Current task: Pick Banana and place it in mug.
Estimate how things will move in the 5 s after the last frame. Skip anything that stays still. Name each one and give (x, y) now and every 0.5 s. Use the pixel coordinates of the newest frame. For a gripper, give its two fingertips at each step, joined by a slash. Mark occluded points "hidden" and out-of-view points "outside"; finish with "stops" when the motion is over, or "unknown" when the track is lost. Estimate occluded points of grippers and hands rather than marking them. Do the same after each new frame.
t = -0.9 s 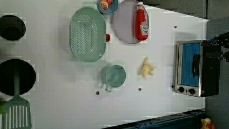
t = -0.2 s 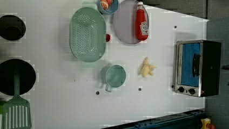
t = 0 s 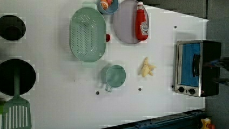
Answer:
peeled yellow toy banana: (147, 68) (147, 68) (147, 68) (147, 68) (151, 66) (178, 65) (193, 65) (151, 80) (127, 80) (114, 77) (113, 75)
black robot gripper: (203, 65)/(213, 80) (160, 66)/(169, 77) (145, 67)/(155, 74) (142, 69)/(149, 73) (148, 67)/(151, 69) (175, 66)/(178, 68) (188, 66)/(192, 68) (146, 82)/(150, 84) (123, 81)/(126, 84) (113, 80)/(120, 86) (118, 75)/(130, 86)

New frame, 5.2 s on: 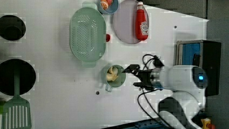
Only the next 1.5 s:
black robot gripper: (122, 72)/(133, 84) (163, 64)/(174, 79) (214, 60)/(221, 78) (218, 68)/(226, 85)

